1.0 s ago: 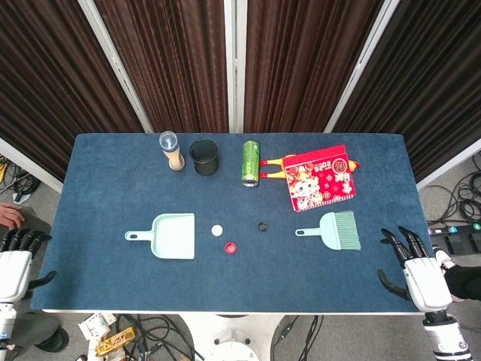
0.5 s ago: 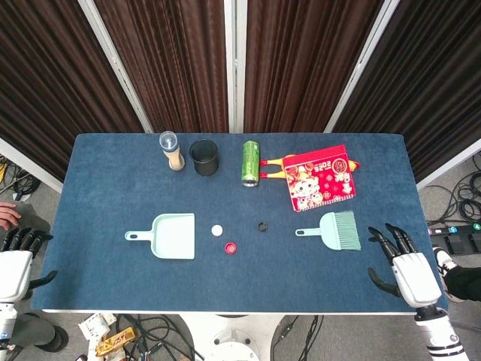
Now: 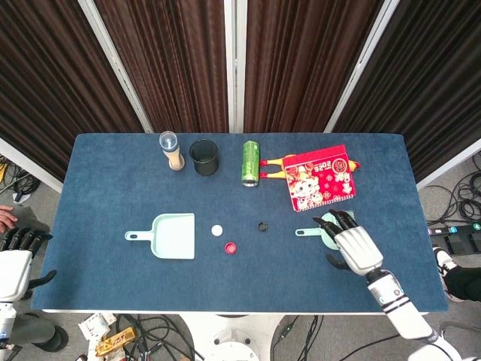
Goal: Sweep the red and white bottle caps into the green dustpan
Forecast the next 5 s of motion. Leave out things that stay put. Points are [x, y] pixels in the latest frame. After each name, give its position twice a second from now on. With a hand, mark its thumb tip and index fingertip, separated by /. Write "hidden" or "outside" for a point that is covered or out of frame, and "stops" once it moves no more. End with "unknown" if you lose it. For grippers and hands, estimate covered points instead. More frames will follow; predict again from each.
mint green dustpan: [167, 236] [167, 236] [167, 236] [167, 236] [167, 236] [167, 236] [167, 236] [167, 236] [167, 236] [173, 237] [183, 236]
mint green hand brush: [334, 231] [334, 231] [334, 231] [335, 230] [335, 230] [334, 210] [334, 202] [334, 206] [334, 209] [312, 221] [275, 231]
left robot hand: [56, 271]/[53, 237] [56, 272]/[53, 238] [58, 272]/[55, 238] [59, 272]/[55, 238] [72, 261]/[73, 228] [107, 246]/[113, 215] [131, 247]/[137, 221] [138, 245]/[142, 225] [140, 243]/[143, 226] [144, 242]/[148, 226] [154, 241]/[159, 224]
right robot hand: [327, 256]/[313, 219] [310, 245]/[297, 222] [310, 239]/[300, 220] [311, 239]/[300, 220] [312, 236]/[302, 218] [312, 217]/[307, 202] [312, 210]/[307, 196] [312, 215]/[307, 200] [313, 218]/[307, 203] [296, 225]/[291, 211] [260, 234]/[255, 219]
human hand: [13, 208]/[17, 220] [8, 226]/[9, 232] [7, 219]/[10, 228] outside outside outside outside outside outside outside outside

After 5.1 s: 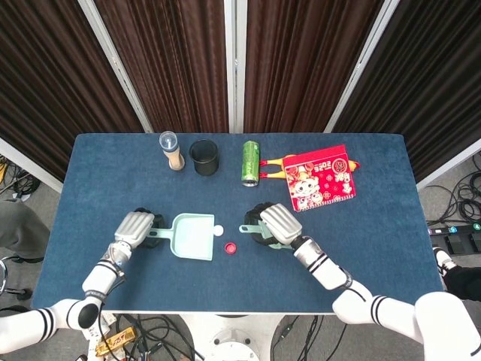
mint green dustpan: [186, 236] [201, 238] [215, 239] [224, 239] [228, 240] [222, 237] [219, 235] [222, 237] stops
mint green hand brush: [268, 232] [254, 234] [246, 235] [239, 238] [230, 238] [259, 234] [255, 235] [234, 235] [254, 231] [298, 227] [312, 230]
white bottle cap: [218, 230] [231, 232] hidden hidden hidden [233, 241] [230, 239] hidden hidden [222, 241] [222, 241]
red bottle cap: [230, 247] [232, 248] [245, 250] hidden [242, 257] [235, 254] [232, 252] hidden [233, 253] stops
left robot hand: [156, 241]/[162, 223] [173, 242]/[178, 225] [187, 241]/[192, 223] [197, 241]/[201, 224] [201, 241]/[206, 224] [194, 238]/[201, 219] [193, 235]/[200, 217] [196, 237]/[204, 218] [196, 237]/[205, 215] [186, 231]/[196, 202] [138, 218]/[142, 187]
right robot hand: [252, 235]/[247, 221] [237, 238]/[230, 224] [229, 238]/[224, 226] [225, 241]/[220, 229] [217, 241]/[214, 228] [246, 235]/[241, 223] [240, 235]/[236, 224] [218, 238]/[215, 227] [239, 236]/[234, 223] [287, 236]/[278, 217] [322, 248]/[307, 211]

